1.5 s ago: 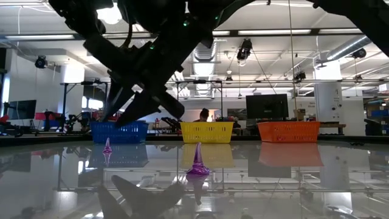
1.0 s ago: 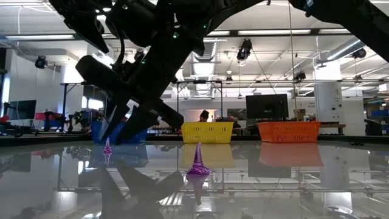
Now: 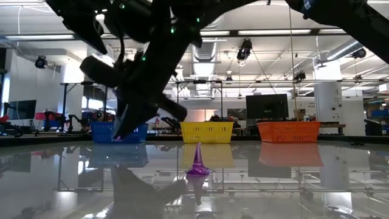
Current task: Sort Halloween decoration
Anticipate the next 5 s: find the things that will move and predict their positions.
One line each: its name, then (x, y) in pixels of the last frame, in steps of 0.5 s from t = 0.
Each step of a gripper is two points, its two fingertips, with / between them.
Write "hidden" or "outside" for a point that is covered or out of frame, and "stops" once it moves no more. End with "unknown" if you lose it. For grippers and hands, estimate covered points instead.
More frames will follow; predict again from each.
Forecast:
purple witch hat: (117, 136) (159, 111) (200, 87) (238, 73) (264, 91) (277, 114) hidden hidden hidden hidden hidden
robot's left gripper: (105, 53)/(104, 51) (104, 54)/(103, 52) (102, 55)/(101, 53) (102, 55)/(101, 53) (108, 56)/(107, 55) (113, 61)/(113, 61) (114, 58)/(114, 58) (102, 51)/(101, 51) (91, 38)/(90, 38) (87, 34)/(86, 33) (87, 34)/(86, 32)
robot's right gripper: (116, 137)/(117, 137) (175, 112)/(175, 112) (211, 94)/(211, 94) (239, 71)/(240, 71) (263, 93)/(263, 93) (279, 116)/(279, 116) (274, 115)/(277, 114) (251, 96)/(255, 98) (234, 79)/(240, 84) (229, 54)/(238, 63) (201, 79)/(216, 92)

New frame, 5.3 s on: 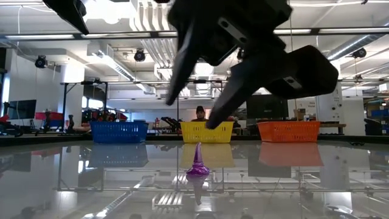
purple witch hat: (198, 162) (208, 153) (208, 153) (208, 153) (209, 153) (226, 127) (248, 103) (260, 94) (269, 101) (277, 111) hidden
robot's left gripper: (87, 34)/(85, 32) (86, 33)/(85, 31) (83, 30)/(81, 27) (81, 29)/(80, 26) (81, 28)/(79, 26) (81, 28)/(79, 26) (80, 28)/(79, 26) (80, 28)/(78, 26) (81, 30)/(80, 28) (83, 34)/(82, 32) (87, 40)/(87, 38)
robot's right gripper: (180, 101)/(212, 121) (205, 134)/(237, 142) (193, 145)/(220, 149) (197, 151)/(219, 154) (207, 153)/(209, 153) (214, 135)/(215, 135) (251, 102)/(252, 102) (257, 95)/(257, 95) (274, 104)/(274, 104) (275, 112)/(276, 112) (274, 122)/(274, 122)

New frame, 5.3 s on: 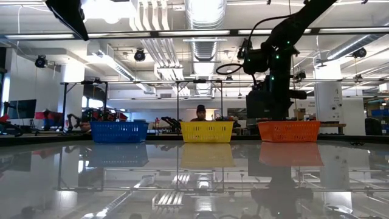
robot's left gripper: (87, 40)/(87, 38) (74, 41)/(74, 38) (74, 47)/(73, 44) (72, 55)/(69, 49) (11, 91)/outside outside outside outside outside outside outside
robot's right gripper: (276, 125)/(276, 125) (269, 120)/(274, 119) (265, 113)/(271, 112) (266, 113)/(273, 113) (274, 112)/(281, 111) (270, 101)/(278, 102) (253, 85)/(262, 88) (245, 75)/(255, 80) (247, 71)/(257, 76) stops

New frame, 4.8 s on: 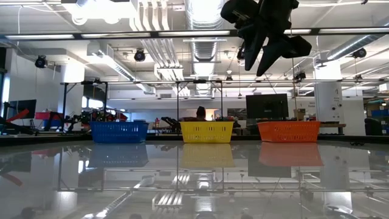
purple witch hat: hidden hidden (65, 74) (100, 68) (136, 62) (158, 57) (162, 55) stops
robot's left gripper: outside outside (49, 83)/(49, 83) (119, 75)/(119, 75) (143, 67)/(143, 67) (154, 62)/(154, 62) (156, 61)/(156, 61) (160, 59)/(160, 59) stops
robot's right gripper: (249, 70)/(258, 76) (252, 66)/(258, 71) (238, 49)/(244, 57) (198, 31)/(209, 45) (162, 36)/(173, 50) (159, 49)/(169, 63) (159, 50)/(168, 62) (157, 47)/(166, 60) (158, 49)/(163, 56) (160, 51)/(161, 52) (161, 52)/(161, 53)

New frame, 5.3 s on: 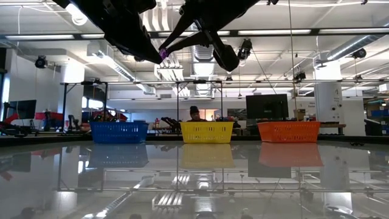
purple witch hat: (164, 54) (165, 48) (165, 48) (164, 50) (163, 59) (198, 76) (254, 86) (279, 100) hidden hidden hidden
robot's left gripper: (161, 61)/(161, 61) (160, 49)/(160, 49) (161, 51)/(161, 51) (160, 53)/(160, 52) (164, 49)/(163, 46) (149, 53)/(147, 52) (137, 62)/(134, 61) (141, 68)/(139, 69) (140, 72)/(139, 73) (138, 73)/(138, 74) (130, 76)/(129, 77)
robot's right gripper: (161, 52)/(161, 53) (159, 51)/(163, 56) (160, 53)/(162, 55) (160, 54)/(161, 54) (161, 58)/(162, 59) (188, 74)/(189, 74) (258, 86)/(258, 86) (277, 99)/(277, 99) (291, 113)/(291, 113) (289, 124)/(290, 124) (289, 112)/(295, 111)

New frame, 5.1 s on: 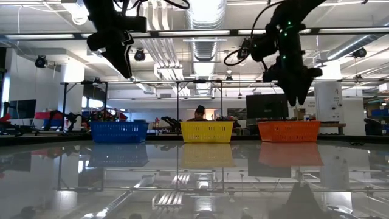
black toy spider: (357, 144) (357, 144) (357, 144) (356, 144) (333, 134) (283, 118) (234, 112) (188, 107) (157, 105) (138, 106) (137, 110)
robot's left gripper: (129, 76)/(128, 77) (127, 69)/(126, 70) (127, 66)/(126, 67) (127, 66)/(126, 67) (124, 67)/(123, 68) (113, 56)/(112, 56) (107, 49)/(107, 50) (101, 47)/(102, 47) stops
robot's right gripper: (293, 107)/(300, 106) (326, 117)/(336, 114) (349, 140)/(363, 138) (368, 156)/(373, 155) (352, 145)/(353, 145) (273, 113)/(273, 113) (233, 109)/(234, 110) (188, 107)/(188, 107) (152, 96)/(152, 97) (137, 109)/(138, 109) (137, 108)/(139, 110)

